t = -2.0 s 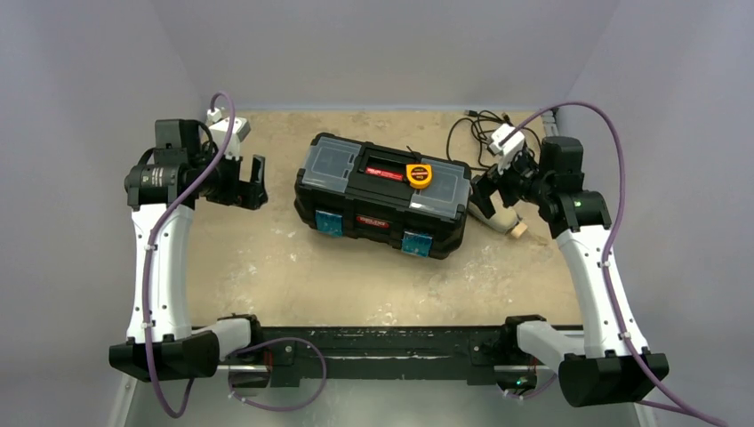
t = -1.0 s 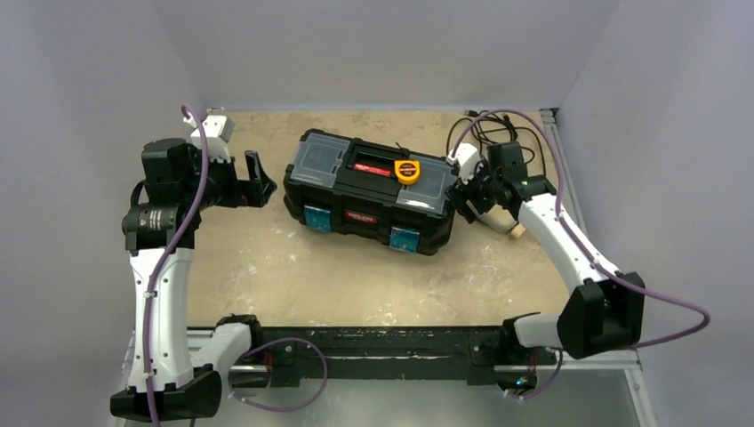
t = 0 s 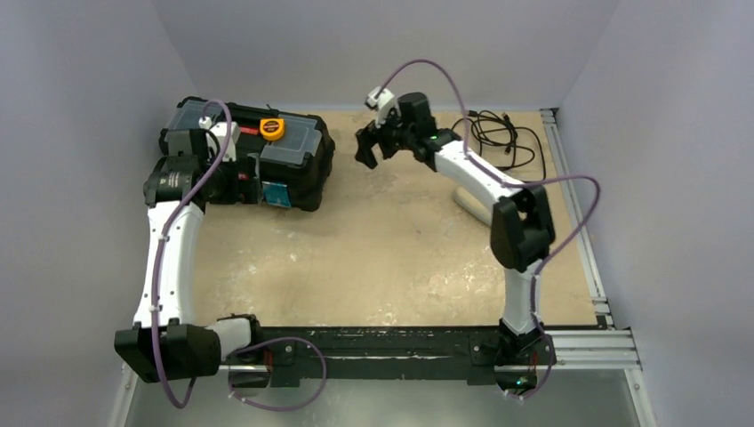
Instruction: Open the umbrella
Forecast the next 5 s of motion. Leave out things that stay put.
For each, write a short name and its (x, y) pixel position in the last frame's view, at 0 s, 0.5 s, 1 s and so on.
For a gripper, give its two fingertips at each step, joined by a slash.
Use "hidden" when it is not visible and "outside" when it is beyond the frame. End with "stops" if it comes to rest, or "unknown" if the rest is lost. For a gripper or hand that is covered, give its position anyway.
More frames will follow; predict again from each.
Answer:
black toolbox: (246, 153) (246, 153) (249, 137) (250, 127) (252, 117) (253, 107) stops
yellow tape measure: (272, 129) (272, 129) (276, 109) (276, 98) (276, 87) (277, 78) stops
beige zippered umbrella case: (487, 208) (487, 208) (487, 208) (487, 208) (487, 208) (486, 208) (471, 211) (421, 213) (405, 218) stops
folded beige umbrella: (491, 211) (491, 211) (491, 211) (492, 210) (493, 210) (493, 209) (477, 215) (424, 219) (406, 224) stops
robot's left gripper: (224, 195)/(261, 195) (236, 196)/(269, 200) (241, 175)/(272, 179) (244, 142)/(273, 148) (249, 132)/(280, 147) (268, 173)/(295, 194) (274, 183)/(299, 207) (336, 246)/(344, 273) (385, 248)/(392, 263) (392, 241)/(397, 249) (393, 240)/(398, 246)
robot's right gripper: (356, 155)/(375, 137) (429, 171)/(453, 153) (439, 197)/(463, 180) (459, 209)/(484, 191) (479, 229)/(503, 212) (486, 208)/(508, 189) (470, 225)/(480, 217) (404, 228)/(419, 226) (392, 228)/(408, 233) stops

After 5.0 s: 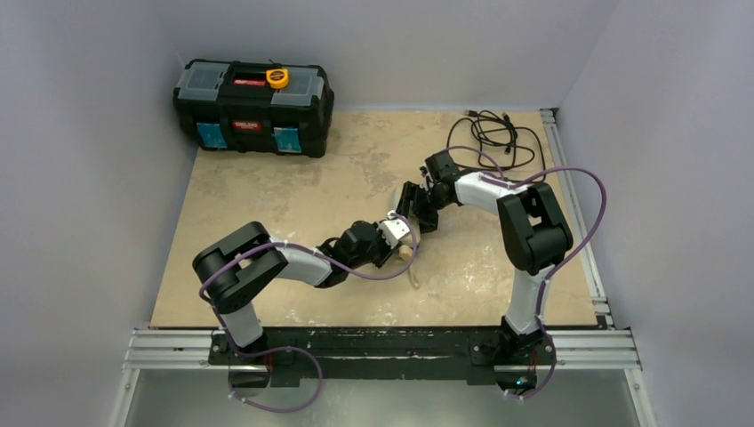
robot's left gripper: (394, 240)/(397, 246) (386, 222)/(386, 222) (392, 230)/(400, 242) (394, 232)/(402, 244) (396, 235)/(399, 240) (390, 232)/(390, 232) (380, 231)/(385, 240) (388, 242)/(393, 253) (392, 247)/(394, 252) (398, 249)/(400, 252) (398, 247)/(399, 247)
robot's right gripper: (391, 227)/(406, 234) (392, 227)/(407, 234) (390, 228)/(405, 235) (390, 229)/(404, 236) (391, 230)/(405, 236) (391, 231)/(405, 235) (391, 231)/(409, 233) (396, 231)/(413, 230) (401, 236)/(413, 236) stops

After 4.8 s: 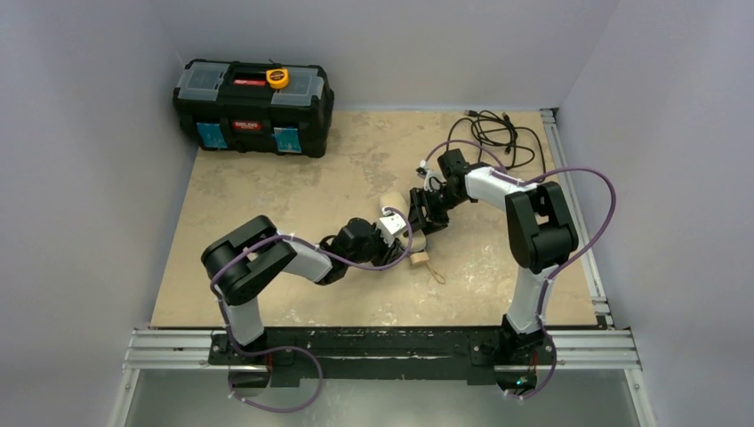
robot's left gripper: (397, 247)/(401, 253) (396, 244)/(396, 244) (388, 237)/(388, 237) (369, 218)/(369, 218) (373, 224)/(373, 224) (369, 238)/(369, 238) (376, 244)/(376, 244) (376, 245)/(376, 245) (368, 242)/(368, 242) (364, 230)/(364, 230) (363, 234)/(371, 242)
robot's right gripper: (406, 236)/(416, 237) (407, 235)/(417, 236) (407, 236)/(416, 236) (412, 241)/(419, 238) (422, 243)/(427, 238) (419, 206)/(431, 190) (404, 230)/(410, 206) (397, 236)/(394, 212) (397, 229)/(394, 220) (407, 238)/(404, 230) (412, 242)/(409, 234)

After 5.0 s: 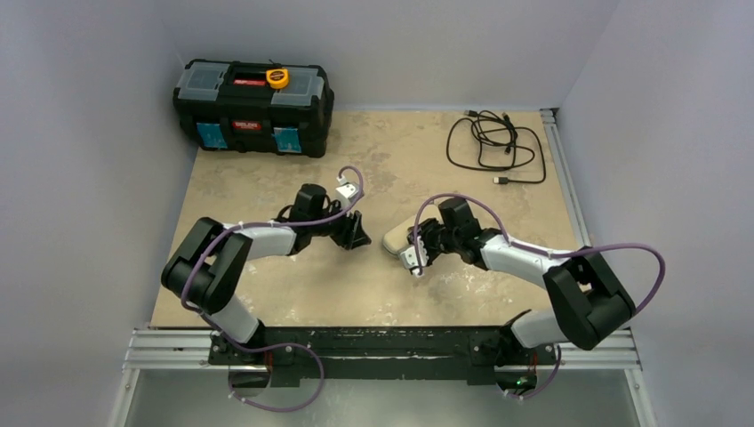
beige zippered umbrella case: (412, 231) (421, 238) (421, 240) (421, 241) (421, 242) (423, 243) (422, 243) (427, 247) stops
robot's left gripper: (363, 233)/(370, 240) (381, 249)/(385, 261) (391, 253)/(394, 264) (393, 262)/(393, 262) (391, 245)/(391, 245) (385, 225)/(392, 237) (392, 250)/(393, 267) (396, 254)/(396, 271) (398, 254)/(399, 270) (409, 262)/(408, 274) (413, 264)/(412, 275)
robot's right gripper: (411, 242)/(408, 233) (421, 251)/(417, 244) (422, 255)/(419, 247) (423, 255)/(419, 248) (424, 256)/(420, 249) (425, 256)/(421, 249) (427, 257)/(423, 249) (439, 276)/(425, 253) (445, 261)/(438, 238) (435, 227)/(448, 214) (432, 243)/(451, 239)

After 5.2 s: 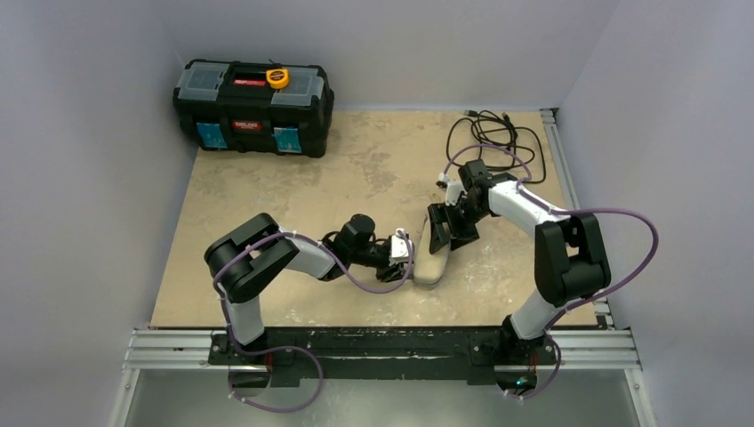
beige zippered umbrella case: (432, 251) (431, 251) (430, 251) (429, 245) (426, 236) stops
folded beige umbrella: (434, 245) (432, 245) (431, 245) (429, 239) (425, 230) stops
robot's left gripper: (414, 265)/(414, 276) (413, 272)/(413, 279) (415, 273)/(415, 273) (412, 246)/(412, 246) (391, 218)/(400, 229) (363, 185)/(374, 198) (372, 188)/(382, 206) stops
robot's right gripper: (430, 251)/(447, 249) (432, 250)/(441, 250) (434, 251)/(441, 251) (432, 249)/(438, 249) (427, 225)/(440, 223) (425, 221)/(433, 222) (438, 214)/(440, 214) (445, 221)/(445, 221) (434, 227)/(435, 227) (413, 228)/(417, 228) (388, 224)/(399, 223)

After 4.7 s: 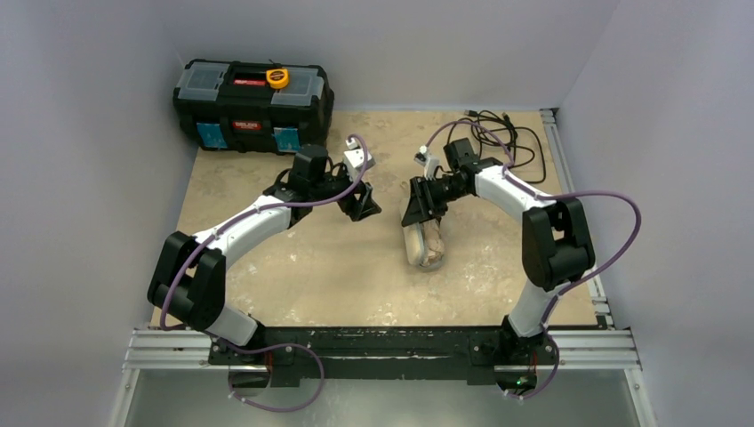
beige zippered umbrella case: (423, 234) (422, 234) (421, 234) (419, 234) (416, 235) (414, 236) (413, 236) (398, 237) (333, 217) (276, 210) (246, 216)
folded beige umbrella: (424, 229) (424, 229) (424, 229) (423, 229) (421, 229) (418, 229) (419, 229) (414, 222) (416, 201) (417, 198) (416, 214)
robot's left gripper: (370, 192)/(381, 208) (370, 196)/(384, 205) (367, 196)/(382, 198) (382, 208)/(397, 209) (384, 215)/(396, 215) (386, 219)/(394, 219) (387, 217)/(392, 217) (371, 220)/(373, 220) (317, 197)/(319, 197) (226, 203)/(229, 202) (202, 196)/(230, 186)
robot's right gripper: (402, 224)/(409, 223) (383, 232)/(398, 230) (388, 230)/(400, 220) (384, 237)/(394, 227) (398, 219)/(413, 206) (407, 238)/(430, 225) (410, 241)/(425, 233) (412, 229)/(417, 226) (413, 192)/(420, 189) (414, 203)/(421, 201) (415, 221)/(421, 219)

